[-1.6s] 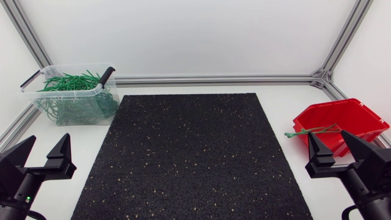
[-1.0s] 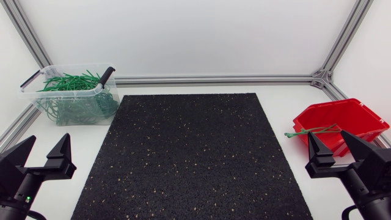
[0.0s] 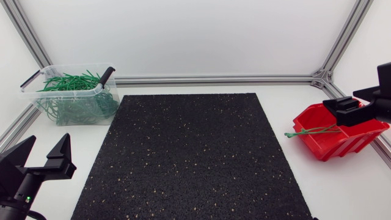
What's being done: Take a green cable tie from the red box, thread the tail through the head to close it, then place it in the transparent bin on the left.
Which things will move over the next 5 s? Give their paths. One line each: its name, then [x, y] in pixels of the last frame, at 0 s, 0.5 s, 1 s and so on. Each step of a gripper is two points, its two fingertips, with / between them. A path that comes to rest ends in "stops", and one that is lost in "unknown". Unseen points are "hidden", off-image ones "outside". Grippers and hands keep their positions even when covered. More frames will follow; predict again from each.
green cable tie: [312, 131] [312, 131] [312, 131] [312, 131] [312, 131] [311, 131] [316, 117] [323, 98] [323, 86] [295, 104] [259, 119]
robot's left gripper: [36, 137]/[72, 134] [36, 137]/[72, 134] [36, 137]/[72, 134] [36, 137]/[73, 134] [37, 137]/[73, 135] [37, 137]/[73, 135] [37, 137]/[73, 135] [37, 137]/[73, 135] [37, 137]/[73, 135] [40, 138]/[75, 136] [48, 137]/[82, 137]
robot's right gripper: [320, 103]/[354, 93] [311, 130]/[331, 110] [313, 144]/[326, 122] [308, 145]/[320, 124] [304, 138]/[313, 124] [303, 132]/[309, 125] [306, 127]/[307, 126] [321, 95]/[321, 95] [324, 72]/[324, 72] [290, 87]/[290, 87] [260, 90]/[260, 90]

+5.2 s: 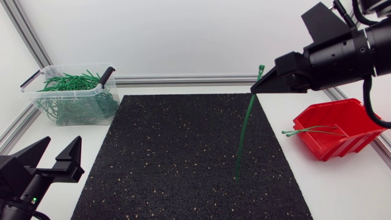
green cable tie: [246, 120] [222, 118] [205, 116] [198, 116] [195, 120] [194, 118] [193, 117] [193, 115] [192, 114] [189, 115] [187, 123]
robot's left gripper: [51, 137]/[84, 137] [68, 123]/[99, 125] [121, 111]/[151, 118] [154, 111]/[185, 122] [179, 112]/[209, 124] [181, 104]/[206, 112] [190, 105]/[202, 109] [195, 108]/[196, 108] [196, 108]/[196, 108] [193, 91]/[193, 91] [195, 103]/[196, 104]
robot's right gripper: [248, 91]/[248, 91] [225, 87]/[225, 87] [208, 90]/[208, 90] [204, 85]/[204, 85] [204, 95]/[204, 95] [203, 94]/[203, 94] [203, 94]/[203, 94] [200, 91]/[200, 91] [195, 85]/[200, 86] [211, 64]/[220, 66] [217, 72]/[221, 72]

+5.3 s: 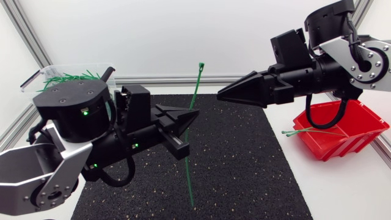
green cable tie: [188, 133] [186, 136] [191, 141] [192, 139] [197, 144] [204, 155] [204, 161] [201, 166] [199, 169] stops
robot's left gripper: [199, 112]/[199, 113] [199, 112]/[199, 112] [205, 117]/[205, 118] [208, 119]/[208, 119] [205, 120]/[209, 122] [194, 116]/[199, 118] [193, 122]/[199, 125] [191, 117]/[199, 120] [193, 119]/[202, 122] [197, 117]/[200, 118] [199, 118]/[199, 118]
robot's right gripper: [215, 96]/[216, 93] [204, 131]/[203, 124] [190, 147]/[189, 138] [186, 146]/[186, 142] [191, 150]/[191, 150] [200, 165]/[200, 165] [199, 172]/[199, 172] [197, 178]/[197, 178] stops

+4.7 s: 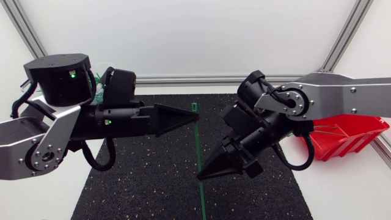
green cable tie: [199, 169] [198, 170] [196, 168] [191, 157] [179, 154] [168, 153] [162, 152] [159, 153] stops
robot's left gripper: [198, 118]/[200, 118] [199, 118]/[199, 118] [198, 120]/[198, 120] [186, 93]/[186, 92] [176, 89]/[176, 89] [165, 91]/[165, 90] [161, 93]/[161, 93] [157, 93]/[157, 93] stops
robot's right gripper: [196, 180]/[196, 180] [195, 181]/[195, 181] [193, 184]/[193, 184] [199, 178]/[199, 167] [212, 177]/[212, 147] [211, 157]/[207, 126] [194, 130]/[191, 98] [171, 150]/[158, 125] [168, 185]/[150, 165] [163, 192]/[143, 181] [165, 207]/[144, 200]

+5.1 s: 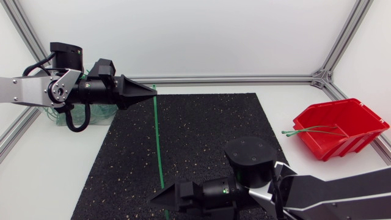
green cable tie: [159, 155] [159, 155] [160, 155] [163, 156] [166, 160] [174, 169] [184, 176] [186, 199] [179, 205] [179, 188] [185, 169]
robot's left gripper: [158, 95]/[158, 95] [158, 95]/[158, 95] [158, 95]/[158, 95] [160, 98]/[160, 98] [163, 106]/[163, 106] [169, 115]/[169, 115] [179, 117]/[179, 117] [179, 140]/[179, 140] [178, 154]/[178, 154] [179, 140]/[179, 141] [179, 129]/[179, 129]
robot's right gripper: [165, 208]/[145, 202] [163, 198]/[154, 195] [161, 196]/[158, 194] [167, 201]/[166, 201] [156, 195]/[156, 195] outside outside outside outside [147, 199]/[147, 199] [164, 131]/[164, 131]

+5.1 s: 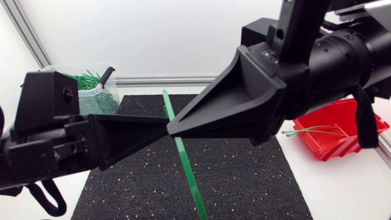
green cable tie: [186, 165] [188, 161] [189, 158] [194, 160] [194, 159] [194, 159] [195, 164] [196, 169] [197, 170] [196, 165] [199, 170]
robot's left gripper: [179, 125]/[179, 125] [179, 118]/[179, 118] [180, 116]/[180, 116] [187, 122]/[187, 122] [185, 119]/[185, 119] [185, 118]/[185, 118] [188, 121]/[188, 121] [195, 131]/[196, 131] [196, 133]/[196, 133] [188, 122]/[189, 123] [196, 139]/[196, 140]
robot's right gripper: [164, 132]/[164, 132] [166, 132]/[166, 132] [172, 140]/[172, 140] [176, 132]/[176, 132] [179, 134]/[179, 134] [178, 144]/[178, 144] [176, 143]/[176, 143] [175, 140]/[175, 140] [176, 141]/[176, 141] [180, 143]/[180, 143] [183, 149]/[183, 149]

